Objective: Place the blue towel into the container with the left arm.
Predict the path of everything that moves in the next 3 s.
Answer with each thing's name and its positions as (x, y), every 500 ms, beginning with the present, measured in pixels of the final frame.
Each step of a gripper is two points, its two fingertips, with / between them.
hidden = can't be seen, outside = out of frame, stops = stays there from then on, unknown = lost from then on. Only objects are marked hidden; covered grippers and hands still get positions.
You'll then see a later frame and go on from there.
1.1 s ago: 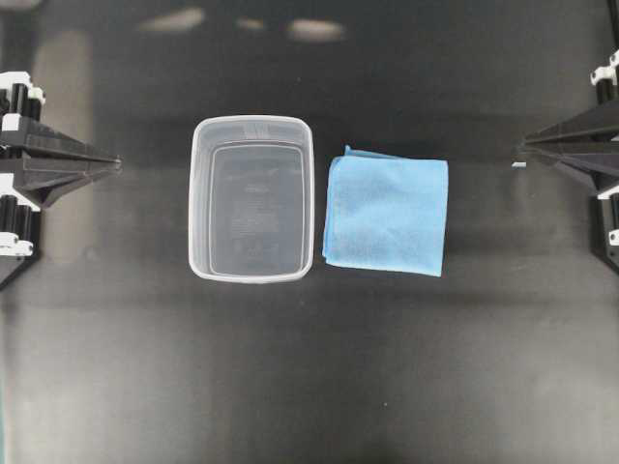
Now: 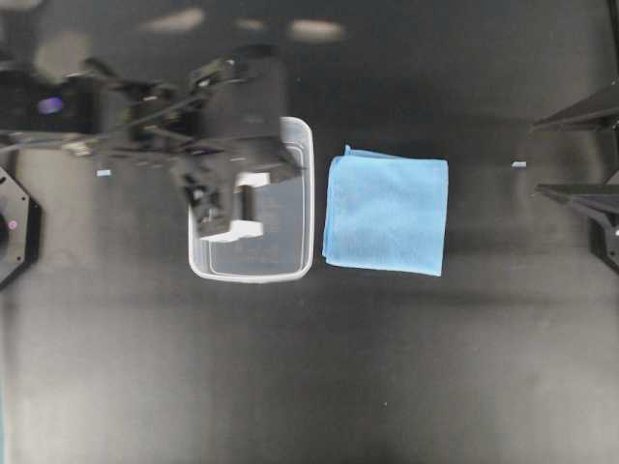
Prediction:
blue towel: (386, 213) (386, 213) (386, 213) (385, 213) (382, 205) (305, 200) (257, 192)
robot's left gripper: (301, 164)/(301, 171) (369, 145)/(373, 214) (395, 170)/(387, 230) (388, 202)/(383, 228) (405, 188)/(403, 198) (278, 176)/(276, 186) (244, 185)/(243, 194)
robot's right gripper: (543, 197)/(536, 120) (552, 194)/(544, 120) (575, 194)/(563, 118) (581, 192)/(569, 116) (601, 176)/(590, 98) (609, 174)/(598, 96) (612, 173)/(601, 94)

